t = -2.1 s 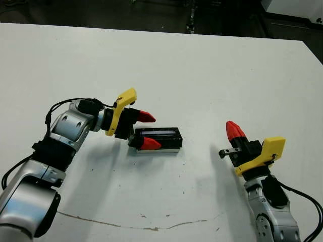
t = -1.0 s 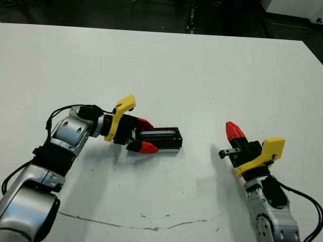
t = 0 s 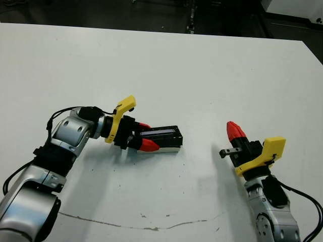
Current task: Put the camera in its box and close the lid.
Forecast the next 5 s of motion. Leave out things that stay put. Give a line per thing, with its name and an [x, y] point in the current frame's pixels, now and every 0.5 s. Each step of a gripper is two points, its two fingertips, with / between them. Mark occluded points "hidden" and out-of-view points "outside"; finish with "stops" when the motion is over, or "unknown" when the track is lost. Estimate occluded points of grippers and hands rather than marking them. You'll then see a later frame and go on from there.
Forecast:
black box lid: [159, 138] [160, 129] [159, 121] [151, 118] [146, 125] [145, 131] [145, 133] [148, 136] [152, 138] [155, 137] [160, 139]
left gripper: [152, 129]/[159, 148] [151, 122]/[161, 139] [149, 116]/[161, 132] [141, 113]/[153, 131] [137, 120]/[148, 138] [137, 126]/[147, 144] [137, 129]/[146, 147] [141, 129]/[148, 150] [145, 129]/[151, 151] [149, 129]/[155, 150] [153, 129]/[159, 151]

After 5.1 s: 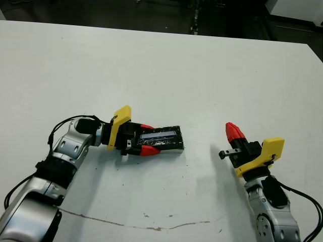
left gripper: [154, 129]/[160, 151] [157, 129]/[162, 153] [163, 131]/[168, 153] [168, 130]/[171, 154] [161, 128]/[164, 161] [130, 125]/[137, 156] [95, 116]/[111, 142] [118, 90]/[139, 105] [153, 106]/[164, 112] [164, 119]/[167, 122] [141, 108]/[144, 109]

